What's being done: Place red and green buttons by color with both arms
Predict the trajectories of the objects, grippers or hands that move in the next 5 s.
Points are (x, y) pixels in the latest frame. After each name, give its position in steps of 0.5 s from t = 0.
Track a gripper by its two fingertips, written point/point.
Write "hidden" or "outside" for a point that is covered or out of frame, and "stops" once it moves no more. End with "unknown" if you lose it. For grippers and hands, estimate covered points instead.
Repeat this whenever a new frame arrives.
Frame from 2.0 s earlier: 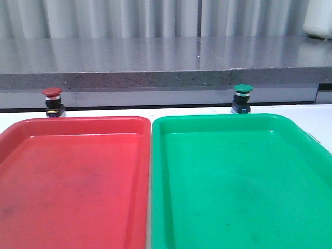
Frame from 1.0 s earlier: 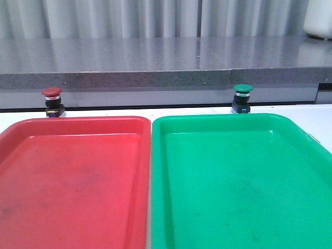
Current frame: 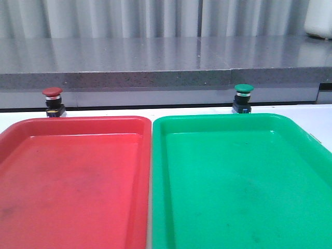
red push button: (53, 103) (53, 103) (53, 103) (53, 103) (53, 103) (53, 103) (53, 103) (49, 101) (43, 99) (38, 96) (45, 144)
robot's left gripper: outside outside outside outside (18, 76)/(57, 77) (40, 102)/(74, 104) (40, 114)/(71, 115) (50, 120)/(64, 121) (48, 94)/(63, 95) (38, 109)/(55, 110) (52, 166)/(71, 168)

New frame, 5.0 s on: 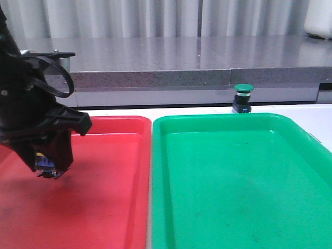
red push button: (46, 149) (46, 163) (48, 166) stops
robot's left gripper: (50, 170)/(69, 172) (47, 184)/(67, 185) (41, 182)/(79, 184) (27, 108)/(50, 107) outside outside outside stops
robot's right gripper: outside outside outside outside outside outside outside outside outside (240, 66)/(273, 66) (222, 96)/(251, 98)

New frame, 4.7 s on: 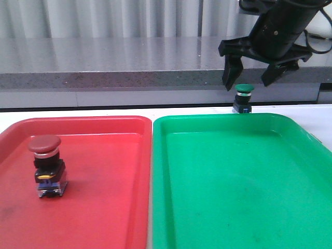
green push button: (242, 100) (242, 100) (242, 100) (246, 84) (248, 68) (247, 96) (250, 132) (253, 156) stops
robot's right gripper: (228, 84)/(258, 86) (225, 103)/(253, 106) (231, 108)/(248, 109) (232, 100)/(248, 101) (238, 55)/(255, 56) (225, 127)/(244, 125) (231, 154)/(251, 152) (232, 164)/(253, 162) (224, 154)/(264, 151) (262, 54)/(266, 54) outside

